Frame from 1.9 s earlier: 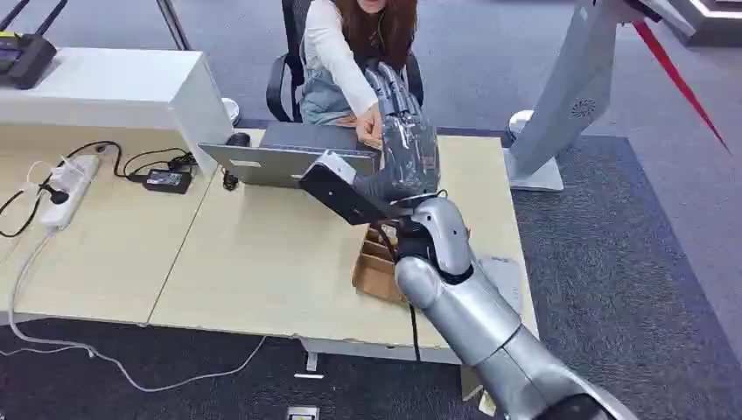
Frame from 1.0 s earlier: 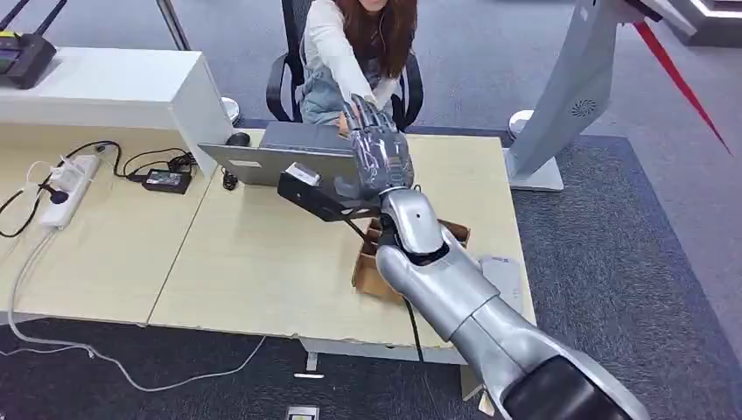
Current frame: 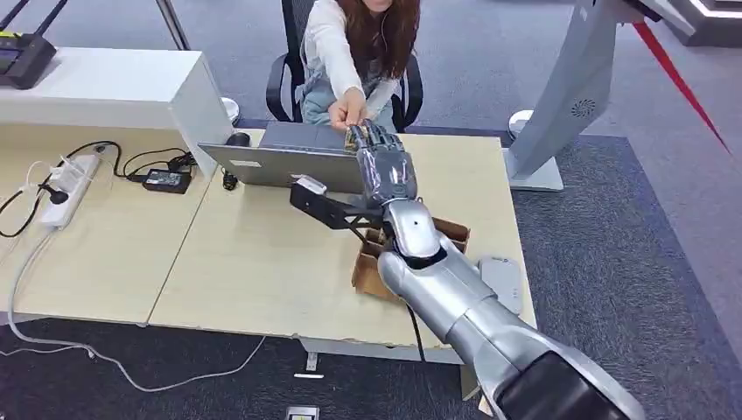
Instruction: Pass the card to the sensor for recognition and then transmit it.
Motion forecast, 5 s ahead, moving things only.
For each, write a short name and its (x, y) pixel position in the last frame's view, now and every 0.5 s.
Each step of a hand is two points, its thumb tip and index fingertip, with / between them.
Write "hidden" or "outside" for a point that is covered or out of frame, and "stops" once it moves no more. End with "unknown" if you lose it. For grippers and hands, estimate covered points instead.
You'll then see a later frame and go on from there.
gold card: (354, 138) (355, 139) (343, 151) (340, 149) (348, 137) (399, 110) (492, 115) (552, 142) (582, 182) (574, 202) (505, 201)
gold card: hidden hidden hidden hidden hidden hidden (438, 218) (438, 233) stops
robot hand: (358, 188)/(351, 129) (361, 184)/(359, 125) (350, 162)/(352, 142) (347, 158)/(350, 141) (357, 144)/(359, 129) (409, 118)/(410, 102) (490, 122)/(502, 108) (546, 150)/(561, 141) (578, 189)/(592, 182) (570, 210)/(584, 203) (504, 208)/(514, 198)
human hand on the left: (351, 124)/(345, 130) (347, 125)/(343, 131) (330, 137)/(327, 143) (332, 121)/(328, 130) (352, 105)/(348, 116) (397, 99)/(395, 110) (425, 188)/(421, 197) (443, 204)/(434, 208) (382, 143)/(375, 150) (336, 103)/(330, 112) (337, 108)/(331, 116)
human hand on the right: outside outside (347, 118)/(340, 124) (350, 119)/(344, 125) (351, 119)/(347, 125) outside outside outside outside (341, 117)/(334, 124) (331, 117)/(324, 123)

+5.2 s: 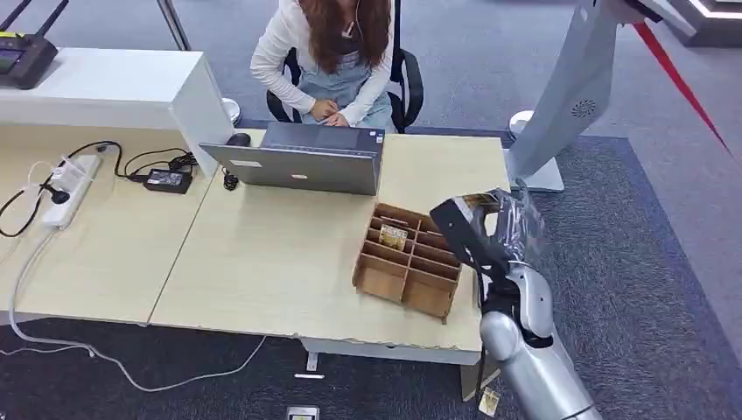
gold card: (480, 203) (454, 213) (481, 201) (524, 194) (565, 194) (519, 202) (508, 212) (524, 231) (534, 248) (534, 260) (532, 263)
robot hand: (480, 209)/(488, 197) (456, 219)/(464, 207) (483, 208)/(492, 196) (526, 201)/(537, 191) (566, 202)/(578, 192) (518, 210)/(529, 200) (509, 220)/(519, 210) (526, 238)/(534, 228) (536, 255)/(544, 246) (537, 266)/(544, 257) (536, 270)/(542, 261)

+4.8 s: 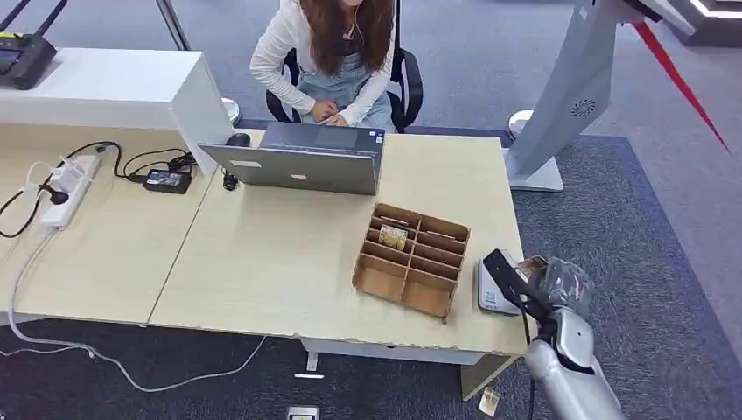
gold card: (531, 266) (533, 258) (493, 160) (389, 136) (285, 111) (307, 122) (328, 134) hidden hidden hidden hidden
robot hand: (536, 273)/(541, 263) (536, 265)/(543, 255) (500, 171)/(506, 154) (398, 146)/(404, 125) (296, 121)/(303, 96) (316, 133)/(322, 111) (337, 146)/(341, 125) (332, 155)/(343, 105) (314, 167)/(337, 83) (364, 220)/(385, 134) (376, 243)/(405, 161)
human hand on the left: (336, 108)/(330, 116) (336, 108)/(330, 116) (339, 84)/(335, 93) (323, 80)/(307, 99) (308, 77)/(279, 106) (315, 101)/(302, 123) (322, 126)/(324, 140) (334, 111)/(332, 121) (336, 117)/(332, 124) (339, 119)/(337, 125) (341, 119)/(339, 125)
human hand on the right: (330, 117)/(323, 123) (330, 117)/(323, 123) (342, 114)/(336, 122) outside outside outside outside outside outside (344, 119)/(343, 125) (344, 119)/(343, 125)

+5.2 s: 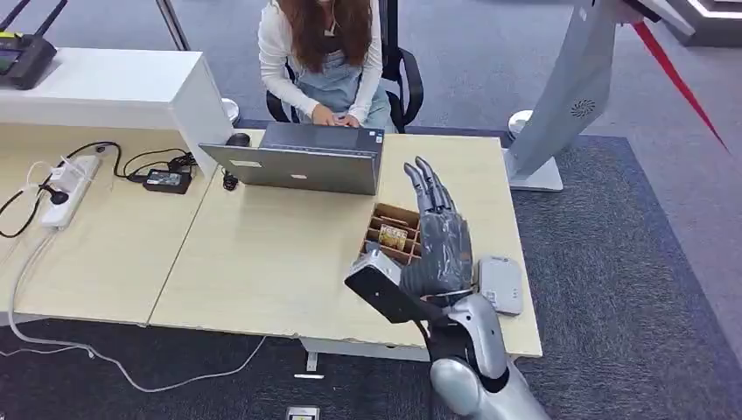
robot hand: (371, 245)/(406, 165) (363, 255)/(386, 178) (367, 243)/(382, 175) (379, 230)/(383, 191) (396, 226)/(399, 198) (405, 228)/(410, 192) (411, 231)/(421, 184) (422, 234)/(433, 182) (433, 238)/(442, 191) (432, 242)/(439, 200) (425, 245)/(431, 204)

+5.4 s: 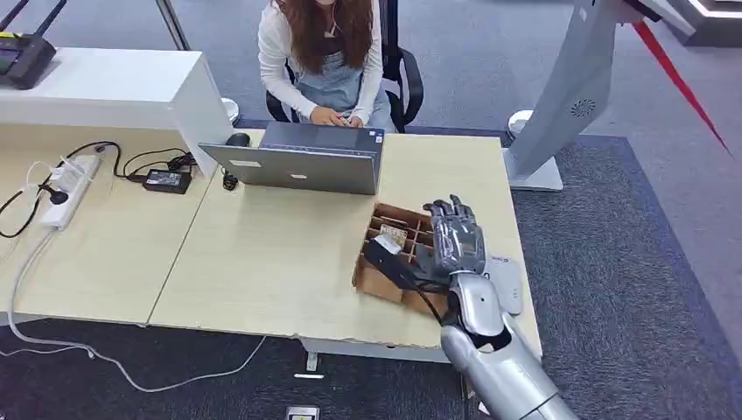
robot hand: (420, 247)/(425, 207) (416, 247)/(422, 207) (416, 253)/(421, 215) (420, 254)/(424, 218) (422, 255)/(425, 219) (424, 252)/(427, 222) (430, 238)/(435, 225) (431, 237)/(435, 226) (431, 236)/(434, 227) (430, 234)/(434, 226) (430, 229)/(432, 220)

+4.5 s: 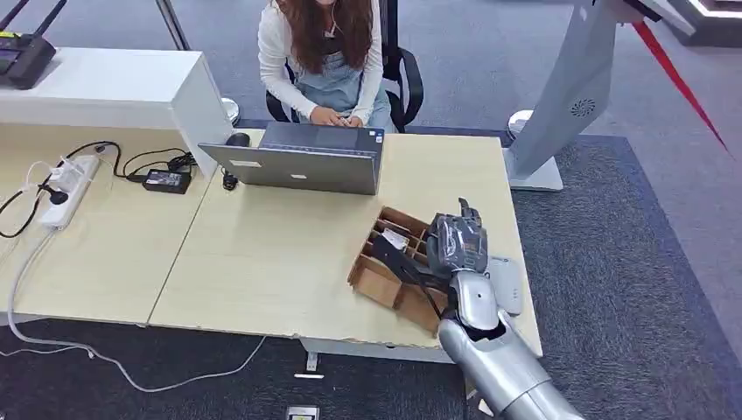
gold card: hidden hidden hidden hidden hidden (458, 107) (415, 85) (347, 119) hidden (293, 85) (339, 122)
robot hand: (430, 234)/(434, 226) (430, 229)/(432, 220) (425, 212)/(428, 204) (423, 179)/(427, 171) (445, 137)/(450, 130) (456, 97)/(461, 89) (414, 77)/(412, 62) (333, 114)/(333, 100) (314, 131)/(321, 118) (290, 142)/(298, 123) (257, 176)/(300, 101)
human hand on the left: (344, 117)/(344, 125) (344, 117)/(344, 125) (344, 117)/(344, 125) (344, 117)/(344, 125) (369, 97)/(364, 113) (393, 77)/(385, 98) (402, 65)/(394, 85) (350, 88)/(337, 114) (313, 117)/(305, 128) (284, 75)/(289, 92) (330, 116)/(327, 124)

